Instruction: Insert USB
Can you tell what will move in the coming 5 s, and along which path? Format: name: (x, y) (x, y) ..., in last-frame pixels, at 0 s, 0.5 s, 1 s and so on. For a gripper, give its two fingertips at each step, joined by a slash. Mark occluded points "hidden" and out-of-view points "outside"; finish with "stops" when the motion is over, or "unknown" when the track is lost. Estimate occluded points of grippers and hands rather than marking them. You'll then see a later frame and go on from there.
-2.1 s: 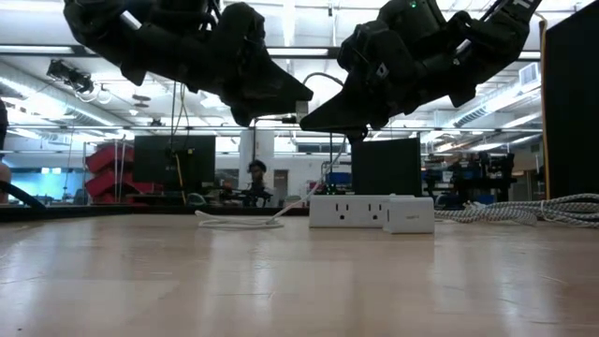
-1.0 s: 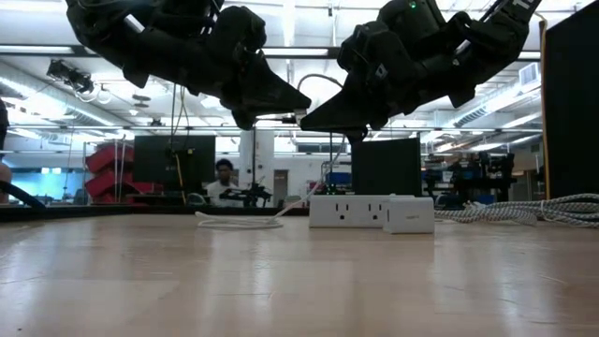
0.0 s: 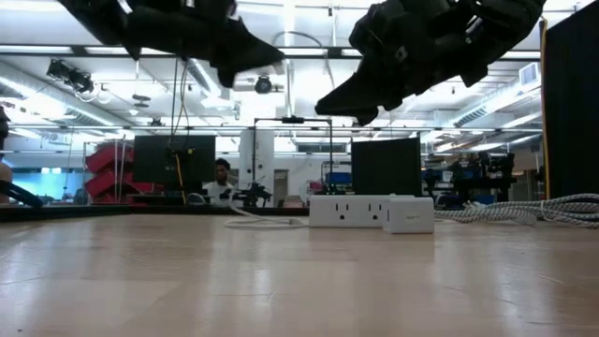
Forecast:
white USB cable: (299, 178) (262, 168) (271, 162) (281, 155) (296, 146) (319, 138) (291, 163) (293, 159) (297, 166) (296, 170) (297, 175)
robot's left gripper: (284, 58)/(284, 58) (237, 64)/(237, 64) (250, 51)/(250, 51) (264, 34)/(264, 34) (254, 66)/(254, 66) (252, 65)/(252, 65) (258, 24)/(258, 24) (258, 5)/(258, 5) (248, 59)/(248, 59) (241, 83)/(241, 83) (241, 92)/(241, 92)
robot's right gripper: (320, 108)/(318, 111) (312, 112)/(313, 114) (300, 106)/(302, 116) (300, 121)/(301, 126) (313, 69)/(313, 69) (288, 47)/(288, 47) (270, 133)/(270, 133) (289, 132)/(289, 134) (293, 108)/(294, 109) (290, 102)/(290, 104) (309, 123)/(309, 126)

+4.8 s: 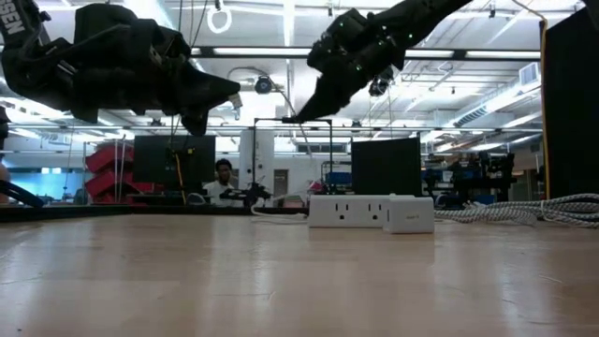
white USB cable: (296, 173) (299, 178) (299, 179) (299, 180) (299, 180) (299, 179) (308, 179) (315, 180) (317, 177) (320, 179) (322, 177)
robot's left gripper: (241, 89)/(241, 89) (240, 103)/(240, 103) (244, 107)/(244, 107) (244, 110)/(244, 110) (244, 109)/(244, 109) (243, 105)/(243, 105) (269, 106)/(269, 106) (290, 111)/(290, 111) (296, 97)/(296, 97) (303, 104)/(303, 104) (294, 116)/(294, 116)
robot's right gripper: (298, 118)/(298, 120) (323, 124)/(322, 131) (321, 160)/(317, 165) (357, 149)/(353, 153) (420, 187)/(407, 189) (382, 158)/(371, 162) (409, 177)/(395, 182) (420, 192)/(405, 195) (356, 131)/(347, 137) (331, 91)/(327, 96) (342, 55)/(339, 61)

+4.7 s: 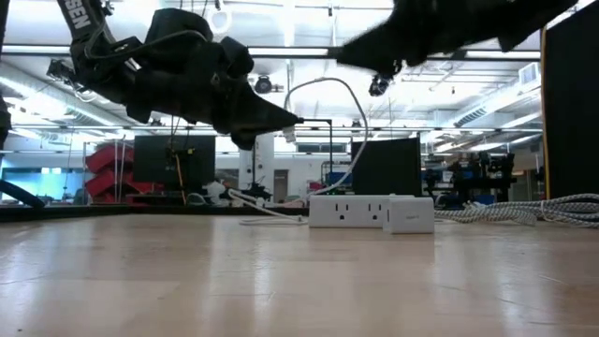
white USB cable: (321, 181) (322, 174) (324, 172) (326, 174) (328, 175) (327, 174) (326, 176) (326, 182) (325, 187) (324, 192) (289, 189)
robot's left gripper: (297, 121)/(297, 121) (300, 94)/(300, 94) (315, 66)/(315, 66) (319, 75)/(319, 75) (319, 72)/(319, 72) (319, 68)/(319, 67) (310, 57)/(310, 50) (306, 50)/(304, 38) (322, 8)/outside (332, 73)/(337, 64) (294, 117)/(301, 114)
robot's right gripper: (342, 53)/(337, 61) (336, 93)/(334, 96) (312, 91)/(309, 96) (310, 83)/(307, 88) (308, 86)/(307, 88) (308, 91)/(308, 91) (306, 86)/(306, 86) (324, 101)/(324, 101) (321, 98)/(321, 98) (326, 101)/(326, 101) (327, 109)/(327, 109)

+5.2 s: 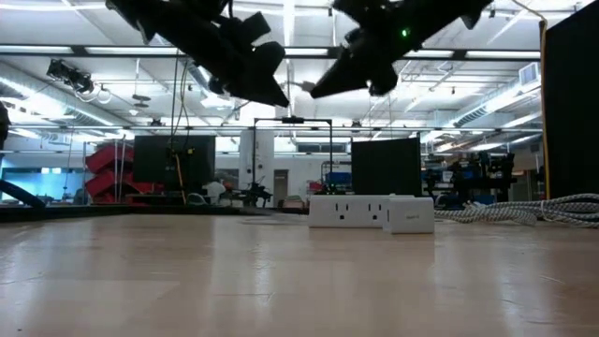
white USB cable: (271, 183) (223, 175) (200, 177) (197, 178) (197, 182) (197, 185) (204, 187) (207, 171) (225, 168) (250, 171) (266, 173)
robot's left gripper: (280, 105)/(287, 105) (251, 54)/(257, 56) (226, 112)/(228, 111) (251, 95)/(248, 88) (231, 63)/(234, 61) (284, 43)/(284, 33) (279, 122)/(283, 118) (237, 76)/(243, 74) (259, 111)/(261, 105) (285, 91)/(286, 80) (297, 92)/(298, 81)
robot's right gripper: (314, 96)/(314, 96) (300, 75)/(300, 75) (302, 82)/(302, 82) (303, 83)/(303, 83) (304, 104)/(304, 104) (302, 105)/(302, 105) (301, 101)/(301, 101) (297, 93)/(297, 93) (295, 90)/(295, 90) (297, 92)/(297, 92) (290, 103)/(290, 103)

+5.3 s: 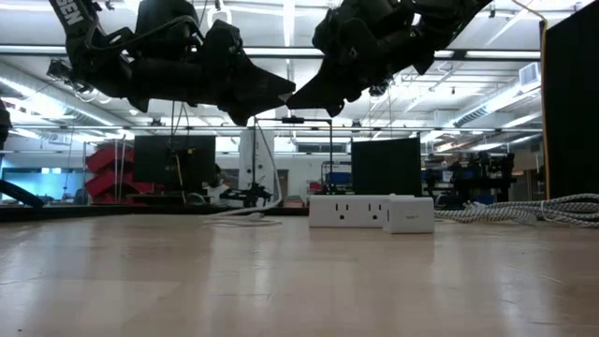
white USB wall charger: (408, 215) (408, 215) (408, 215) (408, 215) (408, 215) (408, 215) (408, 215) (408, 215) (408, 215) (407, 215) (381, 201)
robot's left gripper: (296, 98)/(296, 88) (270, 85)/(268, 75) (280, 80)/(278, 69) (287, 79)/(287, 68) (287, 74)/(287, 73) (287, 71)/(287, 71) (287, 71)/(287, 71) (287, 74)/(287, 74) (287, 79)/(287, 79) stops
robot's right gripper: (290, 104)/(290, 104) (286, 92)/(286, 92) (282, 87)/(282, 87) (281, 83)/(281, 83) (281, 84)/(281, 84) (286, 89)/(286, 91) (325, 103)/(319, 113) (383, 154)/(369, 158) (413, 212)/(393, 212) (423, 227)/(410, 226) (398, 226)/(392, 226)

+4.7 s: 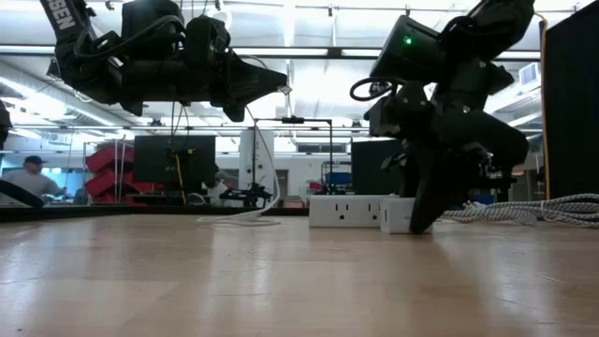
white USB cable: (262, 167) (262, 167) (270, 165) (277, 164) (282, 164) stops
white USB wall charger: (406, 215) (365, 192) (358, 160) (351, 129) (350, 123) (351, 124) (350, 117) (348, 107) (345, 95) stops
robot's left gripper: (287, 81)/(287, 80) (287, 74)/(287, 74) (306, 58)/(306, 58) (320, 73)/(320, 73) (339, 82)/(339, 81) (343, 86)/(343, 86) (339, 84)/(339, 84) (339, 85)/(339, 85) (340, 81)/(340, 80) (340, 81)/(341, 78) (338, 82)/(340, 75)
robot's right gripper: (414, 231)/(404, 231) (362, 203)/(357, 203) (340, 129)/(339, 130) (339, 133)/(338, 133) (339, 131)/(337, 132) (340, 133)/(338, 134) (340, 124)/(338, 125) (339, 116)/(337, 118) (334, 100)/(333, 102) (333, 100)/(332, 102) (334, 104)/(333, 106)

